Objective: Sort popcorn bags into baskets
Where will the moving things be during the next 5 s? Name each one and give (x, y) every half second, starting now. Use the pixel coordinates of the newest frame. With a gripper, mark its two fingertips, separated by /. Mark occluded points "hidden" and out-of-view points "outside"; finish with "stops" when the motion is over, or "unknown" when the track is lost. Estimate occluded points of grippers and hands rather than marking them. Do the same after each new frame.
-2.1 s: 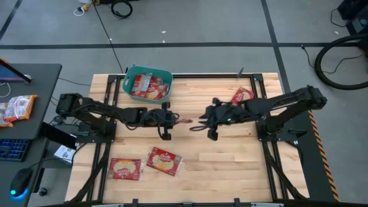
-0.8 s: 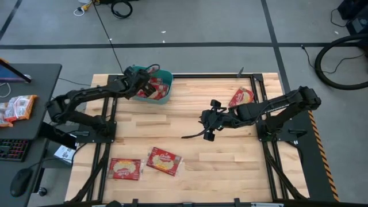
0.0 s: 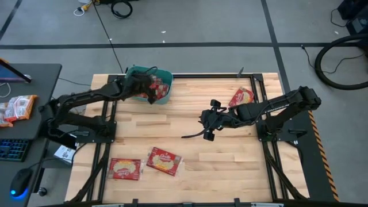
robot's left gripper: (153, 81)/(158, 87) (161, 119)/(160, 126) (151, 151)/(150, 158) (137, 162)/(138, 170) (134, 170)/(137, 178) (132, 174)/(134, 182) (133, 182)/(133, 191) (133, 179)/(132, 188) (130, 174)/(129, 181) (125, 175)/(125, 176) (134, 172)/(135, 175)
robot's right gripper: (198, 121)/(199, 118) (201, 122)/(201, 118) (200, 118)/(201, 114) (198, 116)/(199, 112) (194, 111)/(195, 108) (194, 114)/(194, 110) (194, 115)/(194, 112) (194, 116)/(194, 113) stops

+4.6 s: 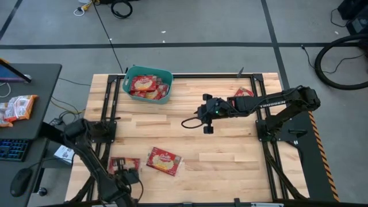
red popcorn bag: (124, 168) (125, 168) (125, 168) (125, 167) (124, 166) (123, 164) (121, 153) (125, 127) (129, 105) (134, 97) (139, 88)
robot's left gripper: (124, 174)/(124, 174) (140, 173)/(140, 178) (143, 177)/(143, 184) (138, 174)/(138, 181) (135, 172)/(135, 176) (135, 173)/(135, 173) (130, 159)/(130, 159) (139, 135)/(139, 135) (142, 101)/(142, 101) (144, 81)/(144, 81) (141, 70)/(141, 70)
robot's right gripper: (194, 117)/(194, 114) (194, 119)/(194, 115) (195, 119)/(195, 115) (195, 119)/(195, 115) (195, 119)/(195, 115) (195, 119)/(195, 115) (195, 119)/(195, 115) (197, 125)/(197, 121) (198, 129)/(198, 125) (200, 135)/(201, 131) (201, 139)/(201, 135)

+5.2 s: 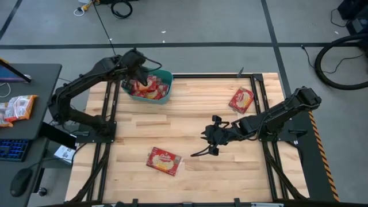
red popcorn bag: (164, 161) (164, 161) (164, 161) (164, 161) (164, 161) (164, 161) (164, 161) (164, 161) (164, 161) (164, 160) (163, 150)
robot's left gripper: (139, 70)/(139, 70) (141, 75)/(141, 75) (149, 93)/(149, 94) (152, 89)/(150, 95) (163, 127)/(162, 133) (157, 151)/(157, 158) (154, 161)/(153, 168) (145, 160)/(143, 166) (147, 158)/(145, 162) (146, 158)/(146, 158) (150, 142)/(150, 142)

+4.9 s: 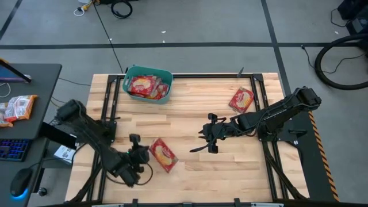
red popcorn bag: (163, 155) (163, 132) (162, 112) (157, 93) (152, 74) (151, 75) (151, 81) (151, 87) stops
robot's left gripper: (149, 147)/(149, 147) (157, 124)/(157, 124) (161, 98)/(161, 98) (162, 73)/(162, 73) (150, 60)/(150, 60) (155, 62)/(155, 62) (143, 75)/(143, 75) (133, 88)/(134, 91) (152, 95)/(154, 100) (170, 107)/(171, 112) (169, 112)/(171, 117)
robot's right gripper: (199, 137)/(199, 133) (199, 137)/(199, 133) (198, 137)/(198, 133) (198, 137)/(198, 133) (198, 137)/(198, 133) (197, 138)/(197, 135) (198, 140)/(198, 136) (198, 141)/(198, 137) (201, 135)/(201, 131) (216, 117)/(217, 113) (222, 106)/(226, 101)

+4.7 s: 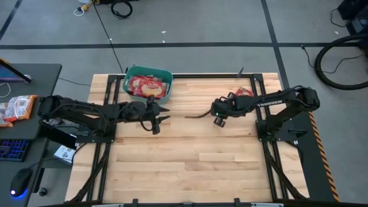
red popcorn bag: (241, 100) (241, 100) (241, 100) (241, 100) (237, 103) (233, 106) (232, 106) (232, 106) (233, 105) (235, 102) (235, 101)
robot's left gripper: (170, 110)/(171, 116) (166, 109)/(168, 115) (159, 109)/(161, 115) (159, 110)/(161, 115) (159, 110)/(161, 116) (165, 114)/(166, 121) stops
robot's right gripper: (220, 111)/(222, 107) (225, 108)/(229, 102) (230, 107)/(234, 102) (230, 107)/(231, 105) (230, 107)/(230, 106) (215, 111)/(215, 111) (214, 114)/(215, 109) (215, 113)/(216, 107) (218, 113)/(220, 108) (225, 112)/(227, 108) (229, 110)/(229, 110)

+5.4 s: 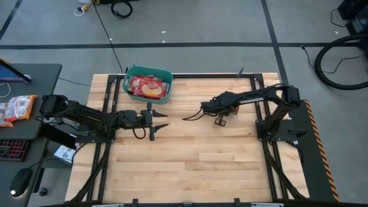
red popcorn bag: (232, 105) (227, 110) (219, 116) (221, 115) (221, 115) (221, 115) (222, 116) (222, 116) (221, 116) (219, 117) (218, 120)
robot's left gripper: (168, 117)/(169, 125) (179, 116)/(179, 123) (198, 118)/(198, 129) (196, 120)/(195, 131) (191, 116)/(191, 126) (186, 113)/(186, 123) (183, 111)/(184, 122) (182, 111)/(182, 122) (181, 112)/(181, 123) (182, 114)/(182, 125) (197, 119)/(196, 129)
robot's right gripper: (224, 109)/(224, 109) (221, 114)/(221, 114) (215, 120)/(215, 120) (208, 128)/(208, 124) (208, 128)/(207, 122) (210, 128)/(209, 124) (209, 127)/(208, 123) (207, 128)/(206, 124) (208, 127)/(208, 125) (207, 124)/(207, 124) (204, 126)/(204, 126)

